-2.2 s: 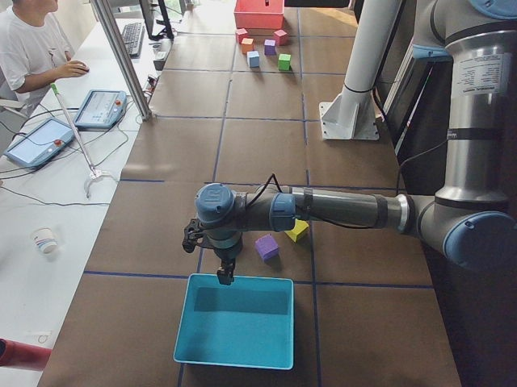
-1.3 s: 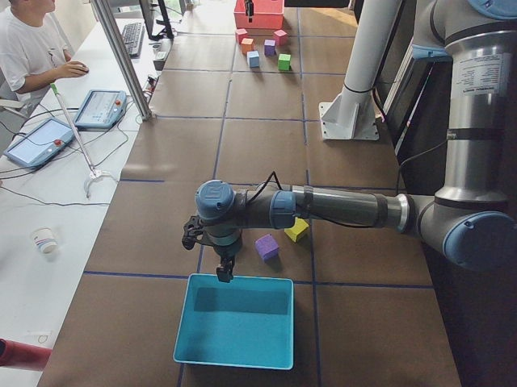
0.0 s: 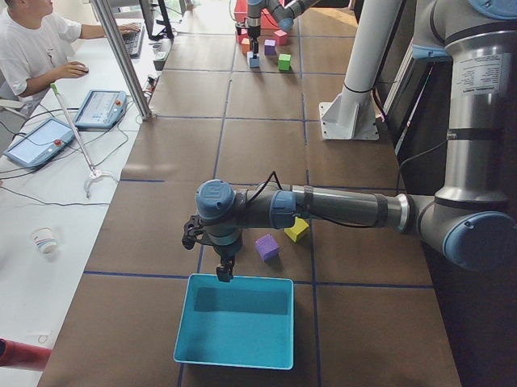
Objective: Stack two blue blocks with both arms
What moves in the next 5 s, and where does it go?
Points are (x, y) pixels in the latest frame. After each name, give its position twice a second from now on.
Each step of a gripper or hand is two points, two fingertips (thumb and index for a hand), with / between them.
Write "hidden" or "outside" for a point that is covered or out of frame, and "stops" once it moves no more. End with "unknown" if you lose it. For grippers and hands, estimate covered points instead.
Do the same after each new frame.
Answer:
light blue block: (253, 59) (252, 60) (251, 62) (251, 78) (252, 98) (252, 114) stops
hand on the right: (129, 32)/(140, 28) (129, 32)/(139, 28) (128, 32)/(138, 27) (123, 34)/(134, 30) (118, 37)/(128, 33) (114, 39)/(124, 36) (116, 41)/(126, 37) (118, 42)/(129, 39) (107, 35)/(115, 31) (80, 18)/(81, 15) (59, 4)/(54, 2)
robot's left gripper: (231, 277)/(238, 249) (231, 277)/(238, 249) (231, 277)/(238, 249) (231, 277)/(238, 249) (231, 277)/(238, 249) (231, 277)/(238, 248) (230, 276)/(238, 248) (223, 267)/(232, 239) (206, 242)/(219, 217) (221, 203)/(230, 181) (229, 198)/(237, 179)
robot's right gripper: (254, 58)/(251, 50) (252, 62)/(249, 54) (249, 63)/(248, 58) (242, 81)/(242, 76) (244, 106)/(246, 99) (249, 117)/(252, 110) (248, 116)/(251, 105) (229, 77)/(231, 67) (226, 24)/(223, 17) (253, 4)/outside (258, 2)/outside

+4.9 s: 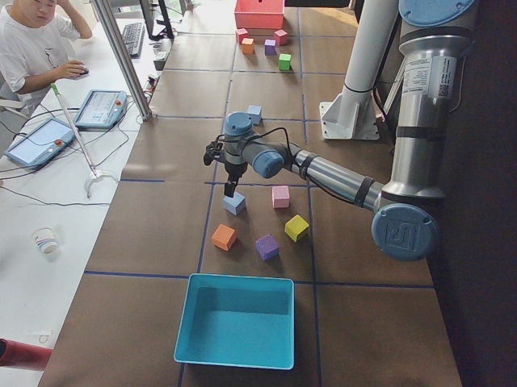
light blue block: (234, 203) (234, 203) (234, 203) (234, 203) (235, 204) (236, 181) (238, 137) (244, 113) (254, 104) stops
hand on the left: (82, 64)/(87, 68) (82, 64)/(88, 68) (82, 65)/(88, 69) (82, 65)/(88, 69) (82, 65)/(88, 69) (81, 65)/(87, 69) (80, 65)/(86, 69) (71, 50)/(77, 54) (55, 23)/(60, 27) (47, 40)/(47, 45) (39, 65)/(35, 69)
hand on the right: (58, 4)/(53, 2) (60, 5)/(56, 2) (63, 5)/(58, 2) (64, 6)/(59, 2) (64, 6)/(60, 2) (64, 7)/(59, 2) (62, 8)/(56, 2) (60, 25)/(56, 25) (57, 54)/(58, 65) (63, 59)/(62, 69) (70, 60)/(66, 67)
robot's left gripper: (230, 197)/(238, 178) (227, 202)/(237, 185) (226, 206)/(239, 190) (226, 209)/(238, 193) (228, 211)/(239, 196) (229, 200)/(236, 190) (230, 143)/(231, 134) (247, 113)/(248, 105) (254, 107)/(254, 100) (254, 111)/(254, 104) (253, 111)/(254, 104)

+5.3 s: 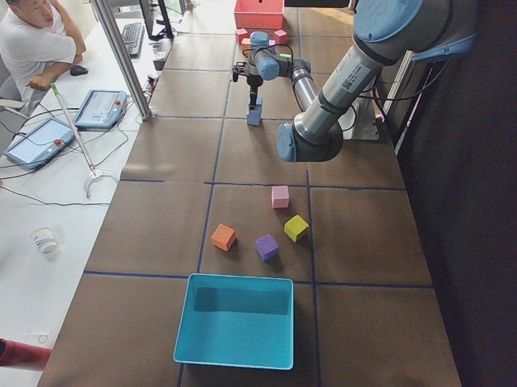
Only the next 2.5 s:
hand on the left: (34, 81)/(27, 85) (33, 81)/(26, 86) (33, 81)/(25, 86) (34, 81)/(27, 87) (37, 83)/(32, 89) (40, 84)/(37, 91)
robot's left gripper: (251, 110)/(252, 98) (236, 117)/(240, 103) (214, 172)/(224, 154) (232, 247)/(242, 222) (247, 272)/(253, 245) (247, 273)/(253, 246)

